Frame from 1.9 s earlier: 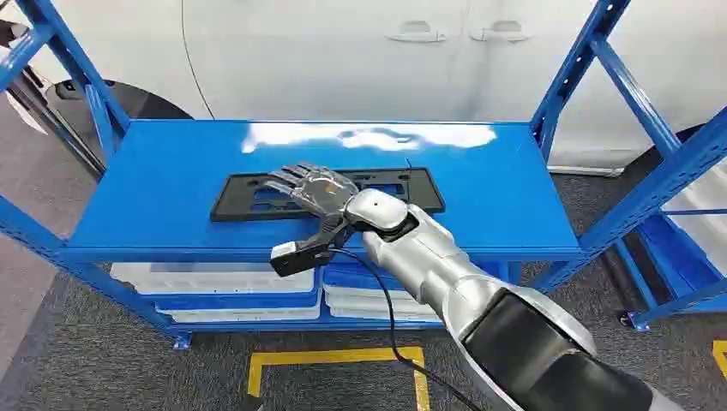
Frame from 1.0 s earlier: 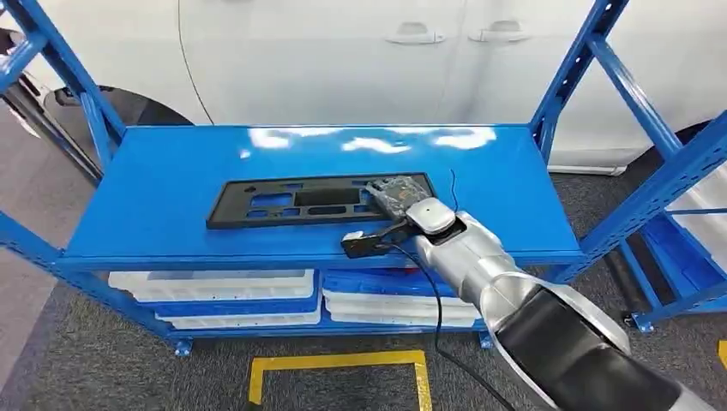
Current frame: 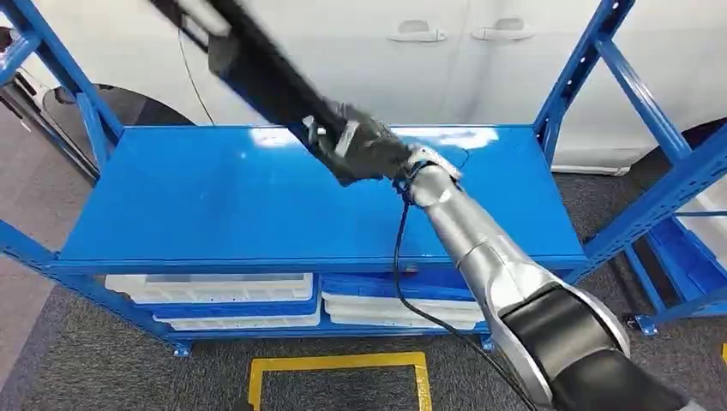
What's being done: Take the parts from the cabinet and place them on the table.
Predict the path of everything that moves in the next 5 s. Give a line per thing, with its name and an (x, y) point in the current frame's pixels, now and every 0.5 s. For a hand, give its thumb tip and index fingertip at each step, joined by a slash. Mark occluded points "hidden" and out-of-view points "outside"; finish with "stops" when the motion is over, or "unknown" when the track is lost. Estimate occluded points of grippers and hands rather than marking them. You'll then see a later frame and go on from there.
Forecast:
black plastic license plate holder: (259, 70) (483, 74) (429, 159) (431, 168) (435, 182) (466, 180) (487, 176) (491, 172) (494, 171) (491, 171) (487, 171)
right robot hand: (315, 139)/(324, 109) (378, 170)/(398, 153) (344, 285)/(394, 276) (356, 293)/(404, 283) (369, 308)/(416, 296) (387, 303)/(435, 297) (402, 296)/(450, 295) (404, 292)/(452, 293) stops

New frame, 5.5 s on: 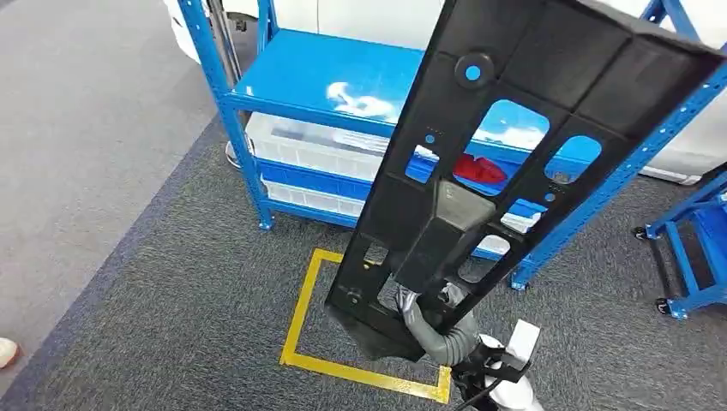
black plastic license plate holder: (483, 171) (484, 171) (485, 171) (485, 169) (486, 166) (486, 165) (487, 164) (487, 163) (485, 163) (490, 167) (509, 178)
right robot hand: (402, 288)/(448, 288) (402, 289)/(448, 289) (401, 290)/(449, 290) (401, 290)/(448, 289) (402, 289)/(448, 287) (400, 287)/(447, 285) (398, 285)/(447, 284) (396, 284)/(446, 283) (398, 284)/(447, 283) (409, 286)/(455, 285) (438, 295)/(480, 295)

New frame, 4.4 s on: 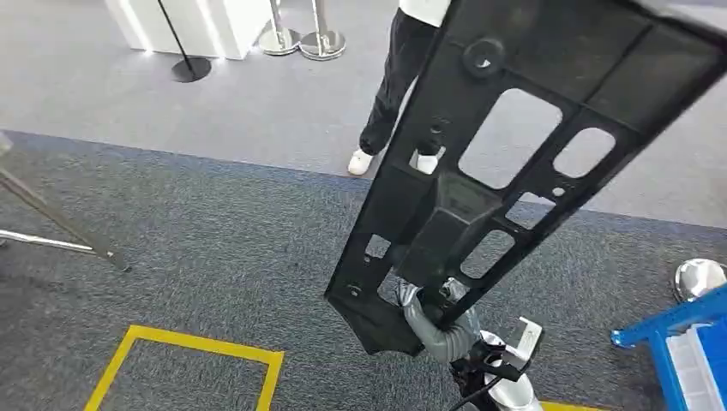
black plastic license plate holder: (486, 165) (505, 176) (525, 185) (528, 188) (532, 190) (532, 190) (529, 188) (524, 185) (519, 182) (512, 181) (505, 186)
right robot hand: (403, 284)/(450, 283) (434, 293)/(477, 293) (452, 304)/(494, 304) (454, 306)/(497, 307) (456, 308)/(500, 309) (454, 307)/(499, 308) (451, 305)/(496, 305) (452, 301)/(496, 301) (452, 298)/(495, 298) (447, 297)/(489, 297) (446, 302)/(486, 298)

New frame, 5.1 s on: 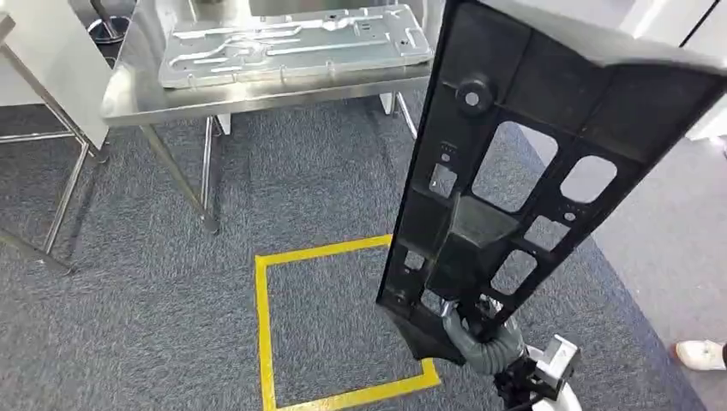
black plastic license plate holder: (503, 187) (507, 191) (511, 196) (516, 201) (519, 200) (518, 197) (517, 197) (507, 196) (438, 184) (333, 164) (327, 202)
right robot hand: (446, 303)/(485, 299) (444, 305)/(485, 301) (448, 312)/(489, 307) (453, 318)/(494, 313) (455, 316)/(496, 312) (452, 311)/(494, 307) (451, 312)/(492, 307) (449, 311)/(488, 304) (426, 254)/(449, 240) (391, 163)/(386, 137) (393, 178)/(382, 150)

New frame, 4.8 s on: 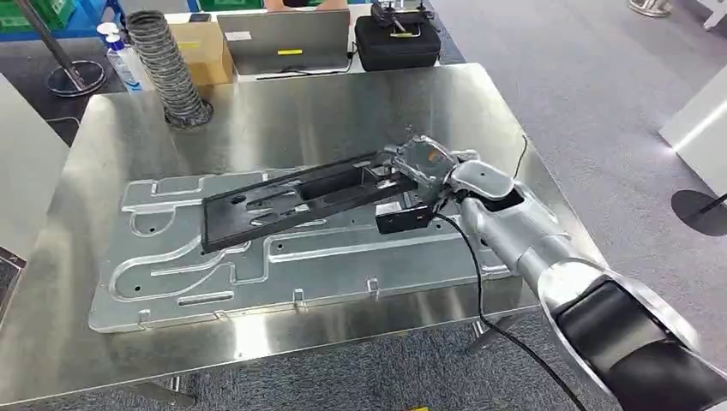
black plastic license plate holder: (324, 196) (332, 211) (341, 209) (350, 183) (352, 156) (347, 133) (338, 109) (335, 91) (361, 81) (374, 67) (372, 52)
right robot hand: (392, 179)/(384, 152) (395, 176)/(379, 146) (434, 157)/(414, 126) (542, 123)/(522, 87) (628, 181)/(619, 142) (645, 324)/(658, 297) outside outside outside outside outside

